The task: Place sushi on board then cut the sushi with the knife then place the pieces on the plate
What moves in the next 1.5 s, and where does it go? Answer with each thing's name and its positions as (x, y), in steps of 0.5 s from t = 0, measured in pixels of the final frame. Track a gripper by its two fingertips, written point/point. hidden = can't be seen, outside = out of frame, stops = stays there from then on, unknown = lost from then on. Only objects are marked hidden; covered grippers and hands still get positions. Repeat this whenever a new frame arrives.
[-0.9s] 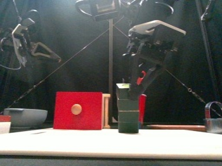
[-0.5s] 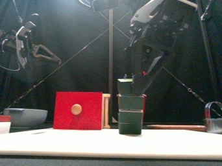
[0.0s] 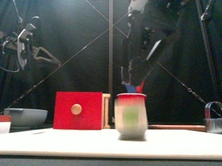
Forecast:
green toy sushi roll: (131, 118) (130, 122) stops
left gripper: (60, 66)/(59, 64) (61, 62)/(61, 61) stops
right gripper: (134, 86)/(125, 84) (149, 81)/(144, 79) (155, 64)/(152, 64) (147, 73)/(142, 69)

